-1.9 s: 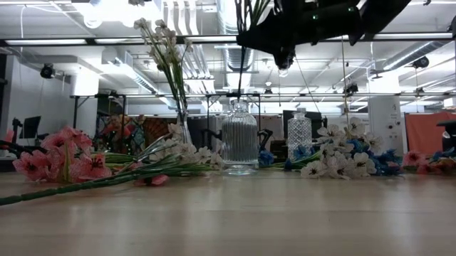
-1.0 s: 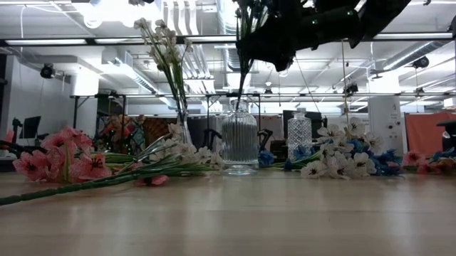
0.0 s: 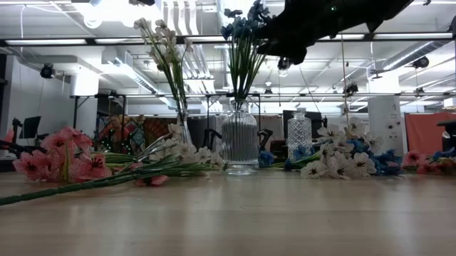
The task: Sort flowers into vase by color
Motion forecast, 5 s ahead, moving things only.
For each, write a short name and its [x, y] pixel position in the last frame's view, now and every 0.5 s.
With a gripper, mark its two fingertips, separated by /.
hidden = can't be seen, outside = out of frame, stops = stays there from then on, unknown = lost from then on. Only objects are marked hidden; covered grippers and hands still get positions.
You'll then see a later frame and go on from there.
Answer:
robot's left gripper: [151, 3]/outside [143, 15]/[144, 2] [130, 44]/[129, 32] [132, 46]/[128, 33] [129, 57]/[122, 50] [125, 68]/[118, 62] [113, 70]/[102, 65] [136, 53]/[125, 51] [153, 54]/[147, 54] [125, 79]/[123, 77] [113, 81]/[112, 78]
robot's right gripper: [257, 35]/[257, 49] [277, 28]/[277, 44] [319, 64]/[319, 79] [341, 73]/[347, 91] [359, 93]/[371, 104] [380, 101]/[390, 105] [391, 103]/[404, 105] [409, 127]/[422, 125] [322, 109]/[332, 114] [312, 100]/[319, 107] [335, 109]/[340, 114]

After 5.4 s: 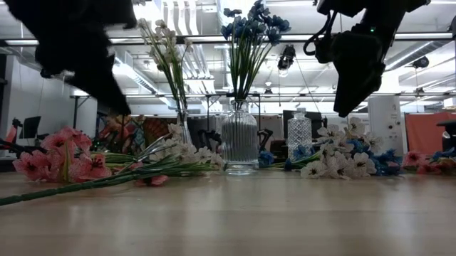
pink flower bunch: [89, 159] [89, 159] [90, 159] [82, 157] [75, 155] [73, 101] [89, 41] [140, 16] [189, 10] [258, 4] [249, 7]
white flower bunch: [132, 169] [132, 169] [132, 169] [130, 169] [128, 169] [110, 154] [105, 165] stops
robot's left gripper: [125, 108]/[128, 114] [126, 135]/[128, 142] [133, 154]/[138, 157] [127, 171]/[129, 173] [109, 164]/[109, 164] [97, 105]/[97, 105] [87, 46]/[87, 45] outside outside outside outside
robot's right gripper: [338, 109]/[342, 114] [341, 108]/[344, 113] [335, 106]/[339, 112] [334, 106]/[339, 112] [351, 108]/[354, 114] [370, 96]/[367, 103] [372, 84]/[363, 92] outside outside outside outside

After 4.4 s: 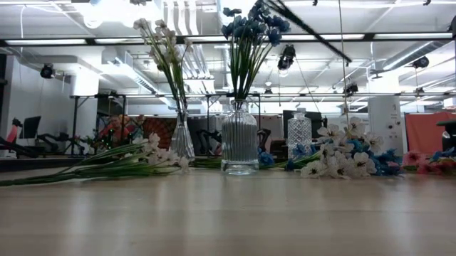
pink flower bunch: [260, 4] [251, 7] [219, 12] [291, 8] [369, 4] [335, 4] [307, 7] [291, 27] [287, 44] [287, 48] [288, 49]
robot's right gripper: outside outside [235, 17]/[235, 17] [293, 4]/[293, 4] outside outside outside [284, 30]/[284, 30] [281, 49]/[281, 49] [281, 53]/[281, 53] [280, 55]/[281, 55]

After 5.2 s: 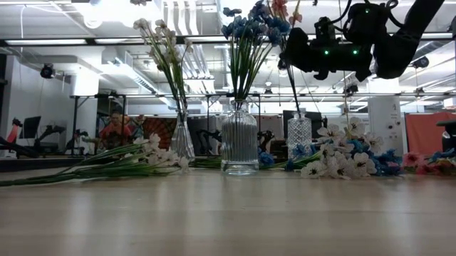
pink flower bunch: [288, 50] [289, 55] [289, 75] [294, 75] [290, 80] stops
white flower bunch: [105, 165] [105, 165] [105, 165] [105, 165] [105, 165] [105, 165] [105, 165] [105, 166] [77, 108] [48, 50] [44, 4]
robot's left gripper: outside outside outside [120, 17]/[119, 14] [78, 89]/[78, 85] [76, 112]/[77, 107] [69, 159]/[63, 158] [62, 188]/[60, 191] [58, 166]/[58, 166] [62, 66]/[62, 66] outside
robot's right gripper: [280, 55]/[280, 55] [282, 54]/[285, 56] [292, 54]/[297, 58] [302, 49]/[307, 56] [316, 57]/[322, 64] [323, 62]/[328, 70] [324, 58]/[329, 67] [326, 52]/[330, 63] [336, 37]/[337, 52] [345, 26]/[342, 41] outside/[297, 14]

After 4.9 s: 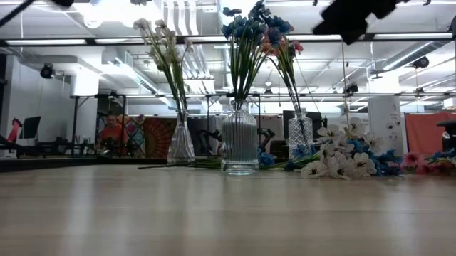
white flower bunch: [25, 4] [121, 4] [155, 4] [162, 4] [176, 4] [216, 3] [208, 2] [202, 3] [198, 5] [197, 7] [196, 10]
robot's left gripper: outside outside outside outside outside [151, 66]/[161, 61] [167, 91]/[174, 87] [162, 107]/[169, 105] [173, 118]/[180, 116] [181, 120]/[189, 119] [183, 123]/[187, 122]
robot's right gripper: [322, 15]/[314, 29] outside outside outside outside outside outside outside outside [198, 13]/[199, 14] [192, 27]/[192, 27]

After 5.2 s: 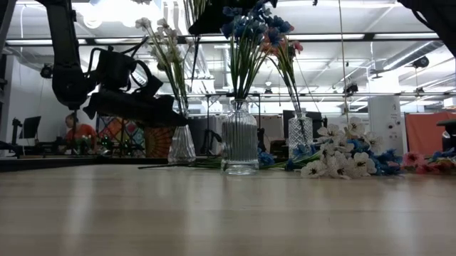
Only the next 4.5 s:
white flower bunch: [195, 11] [187, 29] [182, 48] [182, 53] [181, 58] [180, 64] [180, 72] [179, 73] stops
robot's right gripper: [190, 30]/[190, 30] [184, 40]/[185, 40] [181, 48]/[181, 49] [180, 54]/[180, 54] [179, 53]/[179, 53] [178, 59]/[178, 59] [178, 64]/[179, 65] [181, 60]/[186, 64] [185, 43]/[191, 49] [185, 47]/[186, 49]

